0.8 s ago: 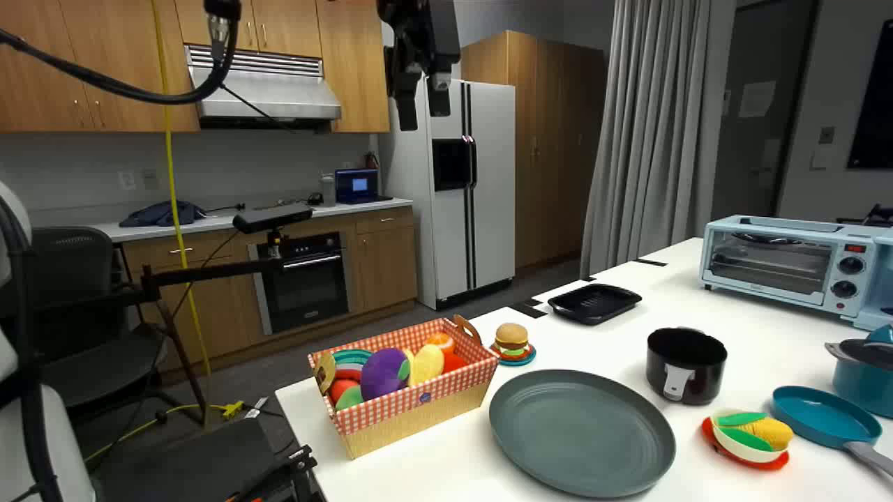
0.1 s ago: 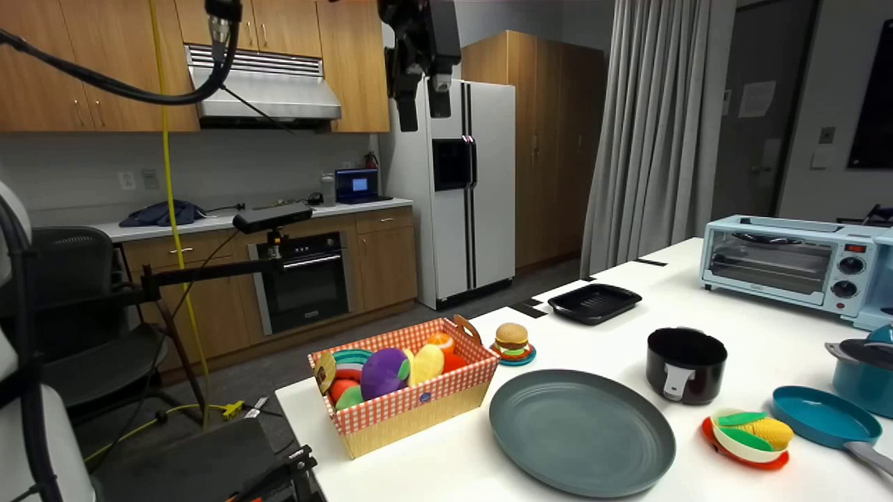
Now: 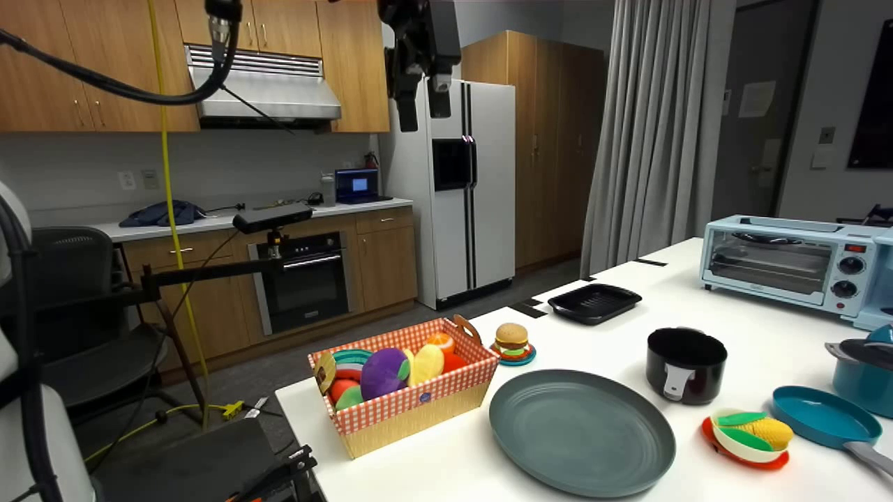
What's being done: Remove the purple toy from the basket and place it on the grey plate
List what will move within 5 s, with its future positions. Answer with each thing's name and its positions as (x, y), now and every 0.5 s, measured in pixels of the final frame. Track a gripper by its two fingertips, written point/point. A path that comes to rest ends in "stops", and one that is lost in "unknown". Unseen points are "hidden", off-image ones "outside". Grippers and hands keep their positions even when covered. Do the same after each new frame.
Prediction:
gripper: (442, 116)/(413, 130) (442, 116)/(413, 130) (443, 120)/(414, 135) (437, 152)/(406, 162) (419, 192)/(389, 193) (410, 236)/(382, 229) (400, 283)/(371, 271) (398, 325)/(370, 309) (401, 353)/(374, 333) (411, 377)/(385, 354) (410, 387)/(397, 374)

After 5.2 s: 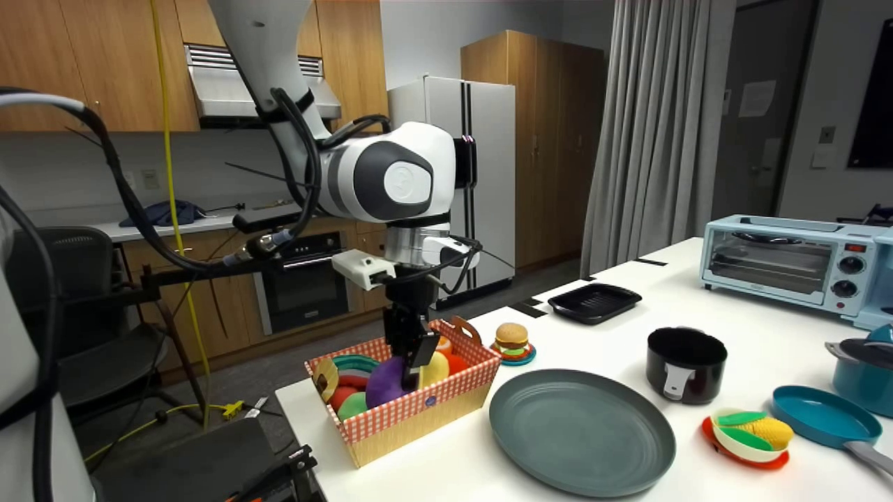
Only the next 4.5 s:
purple plush toy: (392, 382) (403, 346) (434, 312) (483, 296) (506, 317) (524, 338) (539, 342) (555, 354) (578, 382) (590, 396)
gripper: (408, 386)/(400, 377) (414, 367)/(408, 361) (447, 298)/(441, 294) (508, 290)/(500, 287) (519, 315)/(510, 311) (541, 335)/(531, 331) (558, 337)/(541, 332) (571, 325)/(529, 317) (568, 318)/(524, 311) (568, 316)/(525, 309)

